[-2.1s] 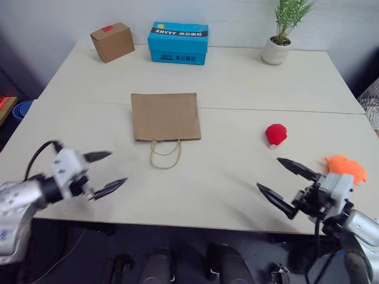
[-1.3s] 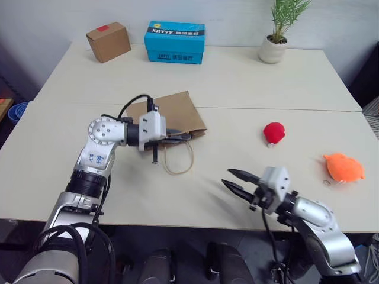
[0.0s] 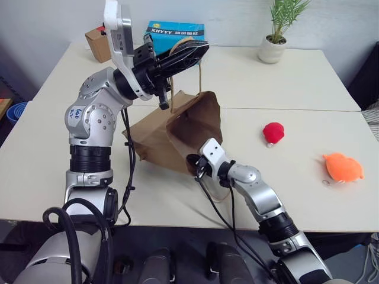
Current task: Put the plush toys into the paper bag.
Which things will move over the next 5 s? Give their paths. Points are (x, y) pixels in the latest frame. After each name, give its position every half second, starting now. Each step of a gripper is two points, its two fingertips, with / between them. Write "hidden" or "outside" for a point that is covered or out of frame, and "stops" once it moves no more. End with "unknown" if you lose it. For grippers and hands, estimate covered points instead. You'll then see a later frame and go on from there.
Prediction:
brown paper bag: (176, 133) (182, 144) (186, 147) (187, 147) (188, 147) (182, 147) (180, 147) (176, 149) (177, 149) (176, 150) (174, 151)
orange plush toy: (345, 168) (345, 168) (346, 169) (347, 170) (356, 177) (219, 144) (195, 153) (184, 156) (181, 154) stops
red plush toy: (275, 134) (275, 134) (275, 134) (275, 134) (275, 134) (275, 134) (275, 134) (275, 134) (275, 134) (267, 136) (228, 146)
left gripper: (208, 43)/(209, 47) (220, 86)/(221, 89) (221, 97)/(222, 100) (220, 101)/(221, 104) (216, 101)/(216, 104) (221, 101)/(221, 104) (220, 99)/(221, 103) (219, 100)/(219, 103) (213, 99)/(213, 102) (215, 101)/(215, 104) (214, 103)/(215, 106)
right gripper: (188, 156)/(187, 159) (252, 163)/(236, 175) (312, 163)/(288, 178) (343, 159)/(320, 168) (351, 168)/(342, 177) (214, 136)/(210, 143) (200, 136)/(192, 148) (218, 136)/(205, 153) (294, 154)/(274, 167) (269, 126)/(256, 135) (227, 137)/(223, 144)

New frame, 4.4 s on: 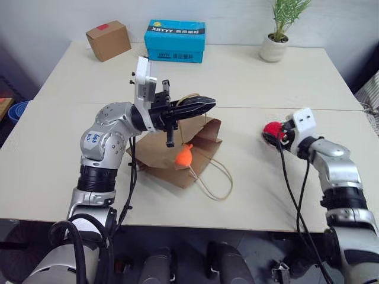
brown paper bag: (176, 150) (174, 150) (172, 151) (169, 154) (172, 152) (185, 148) (208, 144) (204, 143) (203, 143) (198, 142) (202, 141)
orange plush toy: (181, 156) (179, 155) (181, 156) (176, 159) (177, 158) (182, 155) (205, 152) (203, 152) (201, 151) (198, 151) (199, 148)
red plush toy: (275, 134) (236, 146) (194, 146) (190, 151) (192, 150) (204, 146) (224, 139) (220, 137) (217, 136) (213, 135) (216, 135)
left gripper: (216, 101)/(216, 104) (214, 102)/(214, 105) (217, 108)/(218, 111) (214, 105)/(214, 109) (214, 104)/(214, 107) (209, 97)/(210, 102) (199, 84)/(201, 95) (169, 102)/(172, 130) (175, 120)/(177, 127) (164, 130)/(172, 153) (175, 145)/(192, 171)
right gripper: (277, 124)/(262, 133) (236, 137)/(231, 144) (192, 138)/(189, 147) (210, 143)/(200, 159) (218, 165)/(211, 174) (231, 154)/(228, 156) (253, 122)/(251, 125) (278, 124)/(281, 131) (285, 132)/(278, 143) (252, 156)/(245, 166) (203, 175)/(201, 178)

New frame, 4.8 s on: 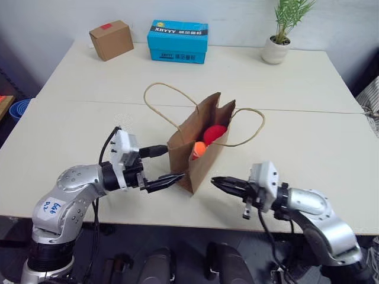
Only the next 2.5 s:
brown paper bag: (200, 142) (206, 139) (207, 135) (210, 134) (220, 140) (230, 146)
orange plush toy: (199, 151) (199, 144) (197, 141) (196, 139) hidden hidden
left gripper: (171, 148)/(185, 175) (181, 141)/(204, 165) (178, 140)/(194, 165) (180, 140)/(191, 161) (190, 142)/(198, 155) (201, 145)/(204, 148)
right gripper: (212, 178)/(210, 181) (189, 170)/(188, 173) (189, 159)/(187, 161) (202, 158)/(201, 161) (234, 173)/(232, 175) (265, 187)/(264, 189)

